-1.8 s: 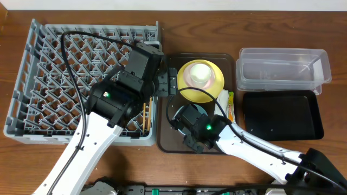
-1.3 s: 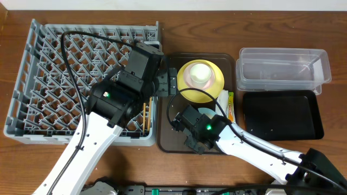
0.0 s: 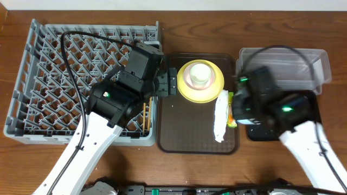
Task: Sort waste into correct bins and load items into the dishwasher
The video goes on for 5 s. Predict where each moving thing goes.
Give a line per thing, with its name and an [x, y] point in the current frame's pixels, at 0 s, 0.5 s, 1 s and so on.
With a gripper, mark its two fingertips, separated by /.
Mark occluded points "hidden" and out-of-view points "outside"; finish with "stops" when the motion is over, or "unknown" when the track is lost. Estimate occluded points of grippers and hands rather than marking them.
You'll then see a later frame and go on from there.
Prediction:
light blue bowl: [250, 110] [268, 106] [282, 105] [293, 109] [294, 106] [292, 107] [295, 103] [268, 103] [213, 117] [198, 120] [195, 124]
rice and food scraps: hidden hidden [288, 116] [296, 125] [292, 128] [291, 127] [291, 125] stops
robot's right gripper: [238, 104]/[238, 104] [278, 96]/[278, 96] [289, 97]/[289, 97] [302, 105]/[302, 105] [305, 102]/[305, 102] [305, 101]/[305, 101] [309, 99]/[309, 99] [277, 90]/[277, 90] [203, 116]/[203, 116] [183, 119]/[190, 117] [220, 111]/[230, 111]

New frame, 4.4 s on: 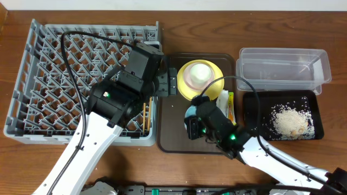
light blue bowl: [199, 120] [196, 123] [194, 126] stops
white paper napkin: [221, 115] [221, 115] [222, 113] [247, 84] [272, 55] [285, 56] [271, 69] stops
yellow-green snack wrapper: [232, 109] [232, 109] [233, 108] [261, 80] [288, 52] hidden [281, 79] stops
robot's left gripper: [146, 74]/[174, 75] [146, 74]/[174, 75] [146, 74]/[174, 75] [146, 74]/[174, 75] [146, 74]/[174, 75] [146, 74]/[174, 75] [146, 74]/[174, 75] [146, 74]/[174, 75] [159, 87]/[182, 89] [205, 127]/[218, 135] [207, 132]/[215, 137]
robot's right gripper: [185, 120]/[188, 120] [215, 110]/[226, 109] [220, 119]/[230, 118] [224, 117]/[224, 117] [273, 65]/[273, 65] [282, 61]/[283, 64] [293, 37]/[314, 58] [323, 70]/outside [299, 115]/[328, 137] [296, 125]/[326, 148] [296, 125]/[326, 148]

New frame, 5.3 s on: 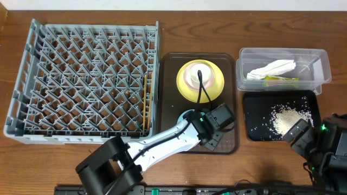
light blue bowl: [194, 126] [193, 105] [192, 85] [153, 72] [131, 92] [123, 105] [120, 110] [119, 113] [117, 115] stops
robot's left gripper: [205, 134]/[212, 138] [203, 137]/[207, 139] [209, 124]/[210, 125] [150, 63]/[151, 63] [129, 84]/[129, 84] [120, 93]/[120, 92] [104, 105]/[106, 94] [108, 94]/[110, 93] [119, 102]/[121, 101] [96, 101]/[102, 98] [100, 106]/[120, 97]

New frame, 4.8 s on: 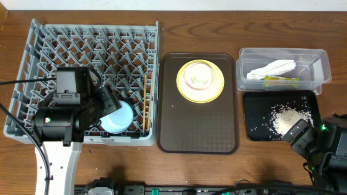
white cup: [200, 74] [200, 74] [200, 74] [200, 74] hidden hidden hidden hidden [208, 54] [186, 67] [166, 80]
robot's left gripper: [99, 104]/[117, 95] [101, 106]/[120, 97] [101, 106]/[121, 97] [101, 106]/[121, 97] [99, 105]/[123, 94] [99, 106]/[123, 95] [99, 106]/[123, 95] [101, 103]/[126, 92] [151, 72]/[164, 90] [157, 74]/[165, 98] [166, 76]/[171, 101]
robot's right gripper: [296, 126]/[326, 148] [294, 131]/[325, 153] [294, 133]/[325, 153] [288, 120]/[314, 139] [249, 93]/[267, 95] [195, 74]/[207, 67] [193, 80]/[196, 78] [195, 60]/[195, 60] [220, 62]/[220, 62] [191, 81]/[191, 81] [181, 90]/[181, 90]

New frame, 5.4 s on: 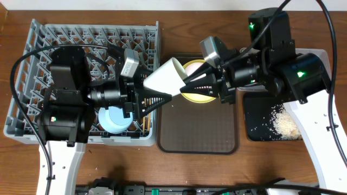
white cup: [166, 79] [167, 78] [175, 65] [187, 152] [188, 138] [191, 136] [183, 133] [182, 124] [184, 120] [179, 121] [170, 122]
yellow plate: [200, 81] [200, 81] [200, 81] [207, 74] stops
small pink bowl: [199, 76] [199, 76] hidden [212, 65] stops
robot's left gripper: [166, 79]/[170, 97] [166, 79]/[170, 97] [167, 79]/[170, 91] [160, 76]/[164, 89] [138, 95]/[154, 100] [126, 98]/[147, 100] stops
robot's right gripper: [181, 90]/[180, 86] [189, 72]/[189, 69] [179, 94]/[179, 94] [190, 89]/[193, 80] [205, 106]/[221, 97] [176, 131]/[194, 111] [179, 140]/[193, 125] [182, 130]/[199, 122] [191, 109]/[206, 91] [183, 120]/[187, 101] [178, 118]/[180, 97]

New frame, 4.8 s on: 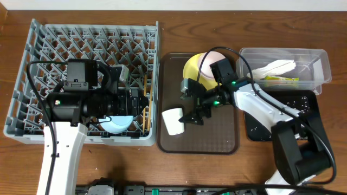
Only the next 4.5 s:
white cup: [173, 121] [168, 123] [167, 126] [170, 119] [173, 111] [176, 102] [177, 87] [175, 78] [171, 78] [162, 74]
robot's left gripper: [126, 101]/[147, 101] [126, 99]/[147, 100] [126, 99]/[147, 100] [126, 99]/[147, 100] [126, 99]/[147, 100] [139, 90]/[157, 93] [159, 72]/[167, 86] [163, 77]/[165, 93] [169, 79]/[171, 93] [164, 75]/[166, 88]
robot's right gripper: [180, 120]/[181, 99] [171, 123]/[171, 101] [170, 133]/[169, 117] [170, 135]/[170, 128] [166, 138]/[166, 138] [178, 105]/[178, 105] [202, 81]/[202, 81] [180, 87]/[180, 87] [176, 90]/[176, 90] [192, 80]/[190, 69]

